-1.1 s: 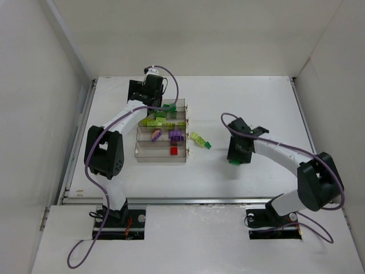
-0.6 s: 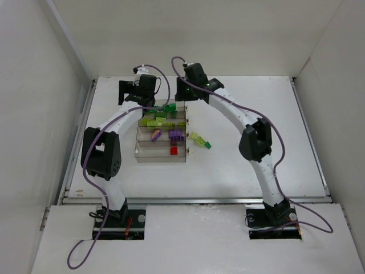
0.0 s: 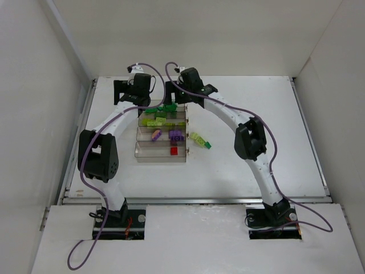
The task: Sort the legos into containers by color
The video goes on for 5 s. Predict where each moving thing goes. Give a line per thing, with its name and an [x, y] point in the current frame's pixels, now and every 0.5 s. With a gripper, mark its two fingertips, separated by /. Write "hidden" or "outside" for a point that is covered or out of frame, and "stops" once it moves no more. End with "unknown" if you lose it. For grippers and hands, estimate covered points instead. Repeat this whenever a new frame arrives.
small dark green lego brick: [208, 145] [208, 145] [208, 145] hidden hidden hidden hidden hidden [169, 110] stops
robot's right gripper: [163, 102]/[177, 100] [188, 109]/[204, 105] [210, 151]/[219, 145] [208, 152]/[215, 147] [208, 147]/[209, 147] [208, 123]/[210, 122] [173, 102]/[175, 101] [167, 107]/[181, 102] [195, 143]/[208, 133] [198, 146]/[209, 138] [200, 138]/[201, 138]

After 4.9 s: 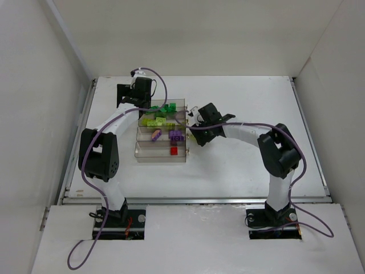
lime green square lego brick: [193, 136] [207, 112] [210, 105] [210, 105] [210, 105] [211, 105] [212, 106] hidden hidden [180, 120] [180, 120]
robot's right gripper: [199, 143]/[205, 138] [205, 141]/[205, 141] [213, 124]/[213, 123] [208, 119]/[217, 117] [201, 100]/[217, 99] [204, 107]/[220, 106] [210, 106]/[215, 105] [209, 114]/[215, 112] [173, 126]/[178, 123] [168, 121]/[182, 114] [232, 85]/[249, 91]

